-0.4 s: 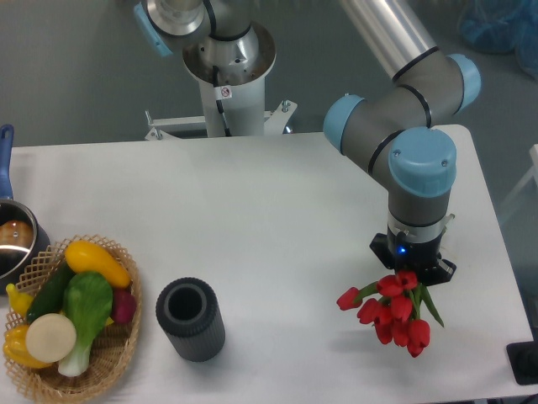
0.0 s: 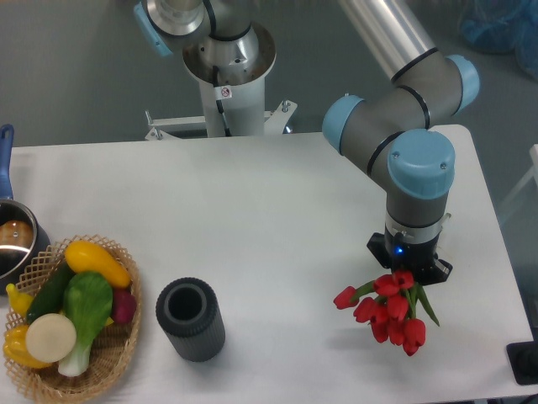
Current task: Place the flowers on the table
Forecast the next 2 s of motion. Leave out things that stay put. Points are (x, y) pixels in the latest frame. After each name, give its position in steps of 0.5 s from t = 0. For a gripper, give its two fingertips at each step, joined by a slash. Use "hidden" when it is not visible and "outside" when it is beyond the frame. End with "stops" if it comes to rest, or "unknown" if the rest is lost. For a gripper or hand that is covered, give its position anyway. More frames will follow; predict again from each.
red tulip bouquet: (398, 297) (381, 293) (356, 290) stops
robot gripper: (402, 277)/(414, 282) (388, 275)/(399, 280) (363, 263)/(388, 279) (384, 246)/(422, 268) (405, 229)/(457, 257)

